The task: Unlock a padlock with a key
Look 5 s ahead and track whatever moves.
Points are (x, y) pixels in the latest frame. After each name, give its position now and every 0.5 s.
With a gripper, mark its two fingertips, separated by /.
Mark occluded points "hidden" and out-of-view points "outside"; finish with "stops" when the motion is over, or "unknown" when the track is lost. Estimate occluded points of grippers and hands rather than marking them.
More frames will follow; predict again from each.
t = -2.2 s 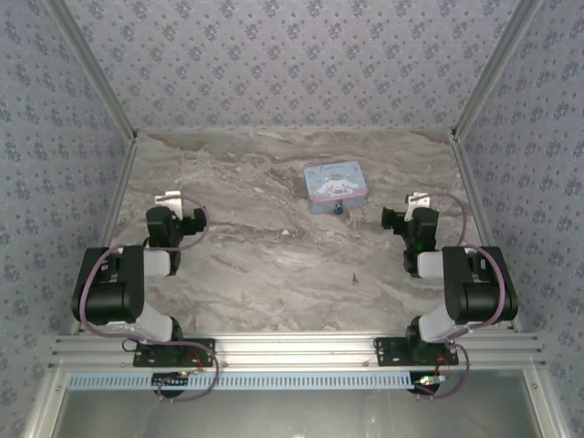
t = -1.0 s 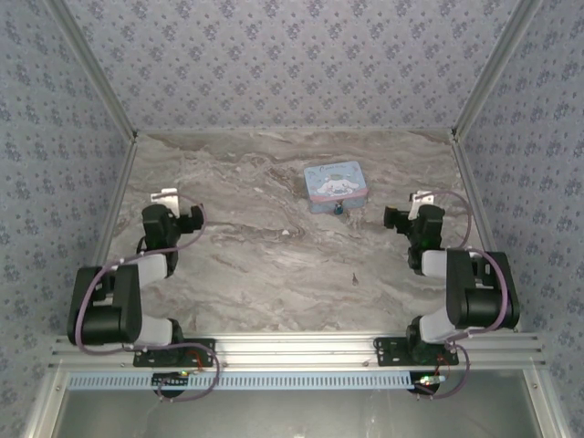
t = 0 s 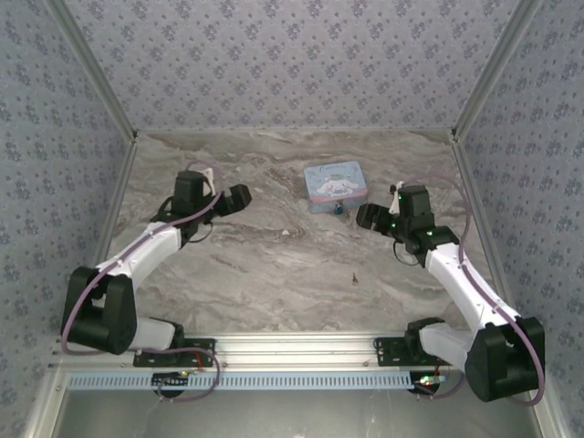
small metal key on a ring: (355, 279) (355, 279) hidden hidden hidden hidden hidden hidden (314, 208) (315, 200) (315, 198)
robot's left gripper: (220, 199)/(245, 190) (262, 211)/(287, 205) (264, 215)/(288, 208) (263, 215)/(288, 209) (263, 215)/(288, 209) (262, 214)/(287, 208) (261, 206)/(286, 200) (271, 186)/(290, 180) (293, 182)/(305, 180) (311, 186)/(318, 185) (316, 183)/(316, 183)
robot's right gripper: (362, 212)/(387, 219) (348, 260)/(370, 265) (349, 279)/(363, 282) (352, 283)/(361, 285) (354, 280)/(358, 280) (353, 277)/(354, 277) (343, 256)/(344, 256) (321, 221)/(322, 221) (316, 210)/(316, 210) (316, 203)/(317, 203) (317, 202)/(317, 202)

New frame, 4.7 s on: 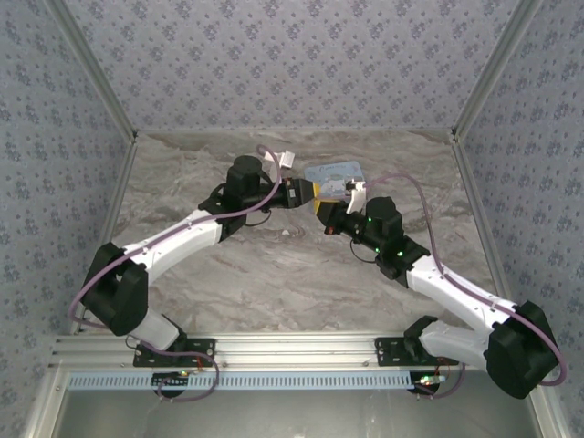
small metal key on a ring: (315, 198) (316, 198) (306, 194) (301, 189) (300, 187) (300, 187) (300, 188) (299, 188) (316, 200) (328, 215) (332, 216)
robot's left gripper: (314, 184)/(318, 184) (315, 185)/(315, 185) (306, 180)/(306, 180) (298, 171)/(298, 171) (300, 172)/(300, 172) (300, 172)/(300, 172) (300, 172)/(300, 172) (294, 170)/(300, 170) (255, 158)/(276, 151) (266, 162)/(289, 152) (298, 185)/(321, 177)
robot's right gripper: (316, 202)/(317, 201) (317, 202)/(321, 202) (330, 193)/(346, 190) (324, 190)/(334, 183) (304, 187)/(310, 180) (301, 188)/(305, 183) (300, 187)/(301, 186) (301, 187)/(301, 187) (321, 203)/(321, 203) (333, 219)/(333, 219) (337, 220)/(337, 220)

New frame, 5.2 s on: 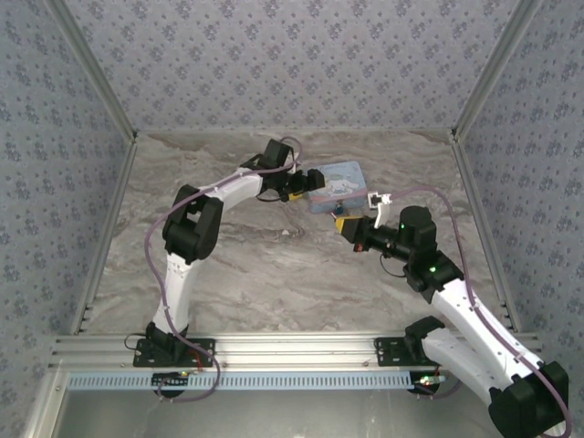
small metal key on a ring: (334, 216) (335, 216) (337, 215) (335, 216) (343, 218) (353, 219) (358, 220) (356, 222) (351, 223) (345, 227) (339, 231)
light blue cartoon tin box: (336, 187) (323, 193) (310, 200) (289, 203) (286, 203) (286, 203) (286, 204) (288, 207) (291, 210) stops
small blue padlock: (339, 209) (328, 215) (317, 222) (290, 227) (285, 227) (287, 226) (286, 227) (286, 229) stops
robot's left gripper: (302, 191)/(323, 183) (301, 196)/(318, 189) (280, 208)/(295, 201) (252, 210)/(270, 202) (257, 187)/(279, 185) (299, 195)/(319, 197) (306, 204)/(325, 206) (307, 215)/(326, 218) (292, 193)/(315, 197) (263, 225)/(285, 232) (276, 224)/(295, 232)
robot's right gripper: (338, 220)/(339, 220) (340, 219)/(340, 219) (341, 219)/(341, 219) (340, 220)/(340, 220) (347, 221)/(348, 221) (359, 222)/(359, 222) (363, 223)/(363, 224) (367, 224)/(367, 224) (360, 225)/(361, 225) (338, 236)/(339, 236) (337, 235)/(337, 235)

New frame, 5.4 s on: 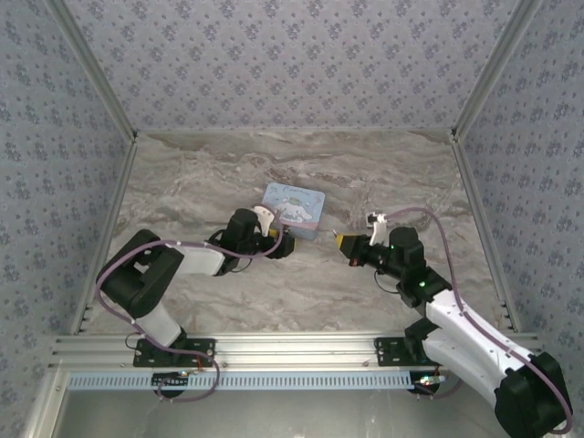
small metal key on a ring: (335, 234) (334, 233) (333, 233) (333, 233) (333, 235) (330, 244) (326, 253) (322, 251) (318, 247) (315, 243) (316, 240)
light blue cartoon tin box: (292, 211) (293, 209) (295, 208) (296, 206) (297, 206) (298, 208) (301, 212) (304, 216) (306, 217) (307, 217) (306, 209)
small blue padlock: (286, 234) (287, 232) (288, 231) (290, 229) (290, 228) (293, 228) (300, 228) (305, 229) stops
robot's left gripper: (275, 230)/(293, 236) (274, 230)/(292, 235) (278, 227)/(293, 231) (284, 227)/(298, 231) (287, 227)/(294, 228) (292, 231)/(297, 231) (301, 232)/(304, 231) (304, 232)/(307, 231) stops
robot's right gripper: (338, 237)/(339, 237) (336, 237)/(336, 237) (337, 237)/(337, 237) (337, 236)/(338, 236) (338, 236)/(338, 236) (331, 247)/(332, 247) (328, 257)/(328, 257) (323, 256)/(324, 256) (320, 251)/(321, 251) (318, 247)/(318, 247) (319, 244)/(319, 243)

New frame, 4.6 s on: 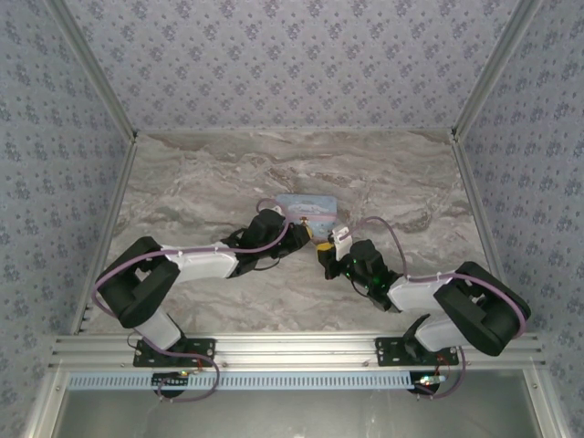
small metal key on a ring: (315, 242) (316, 240) (322, 235) (361, 228) (379, 236) (380, 237) (380, 238) (380, 238) (373, 238) (366, 237) (365, 237)
light blue cartoon tin box: (307, 217) (306, 207) (306, 207) (306, 207) (306, 207) (308, 209) (314, 215) (319, 220) stops
robot's left gripper: (306, 232)/(308, 230) (306, 228)/(309, 226) (297, 225)/(307, 220) (308, 207)/(326, 206) (328, 203)/(347, 204) (327, 209)/(346, 213) (326, 229)/(345, 235) (326, 229)/(346, 235) (276, 218)/(301, 231) (271, 232)/(293, 243) (286, 235)/(303, 243)
robot's right gripper: (318, 247)/(318, 247) (319, 243)/(319, 243) (325, 237)/(326, 237) (372, 230)/(372, 230) (382, 240)/(382, 240) (384, 241)/(385, 241) (386, 241)/(387, 241) (383, 242)/(384, 242) (374, 239)/(374, 239) (367, 239)/(368, 239) (366, 239)/(366, 239)

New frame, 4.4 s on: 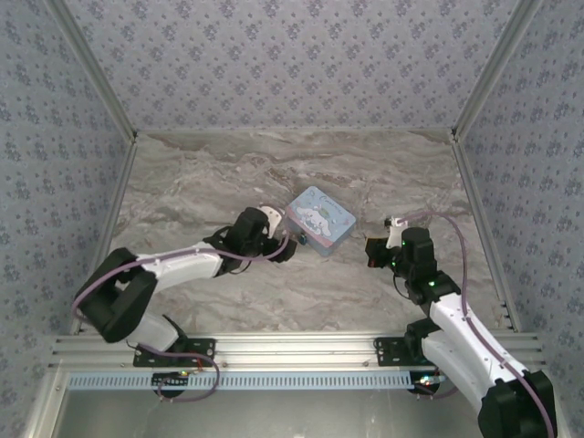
small metal key on a ring: (366, 237) (365, 237) (364, 236) (364, 236) (360, 238) (342, 250) (335, 253) (333, 251) (334, 245) (332, 241) (330, 240)
small blue padlock: (302, 239) (302, 239) (302, 239) (304, 237) (304, 236) (312, 233) (318, 230) (321, 227) stops
robot's left gripper: (269, 227)/(292, 238) (284, 236)/(301, 245) (295, 233)/(311, 242) (301, 234)/(311, 240) (304, 236)/(310, 238) (311, 237)/(318, 238) (318, 237)/(323, 236) (323, 234)/(328, 231) stops
robot's right gripper: (368, 239)/(368, 239) (366, 239)/(366, 239) (366, 238)/(366, 238) (366, 238)/(366, 238) (363, 241)/(363, 241) (342, 255)/(343, 255) (336, 257)/(337, 257) (335, 256)/(335, 256) (337, 247)/(337, 247) (335, 244)/(335, 244) (333, 243)/(334, 243)

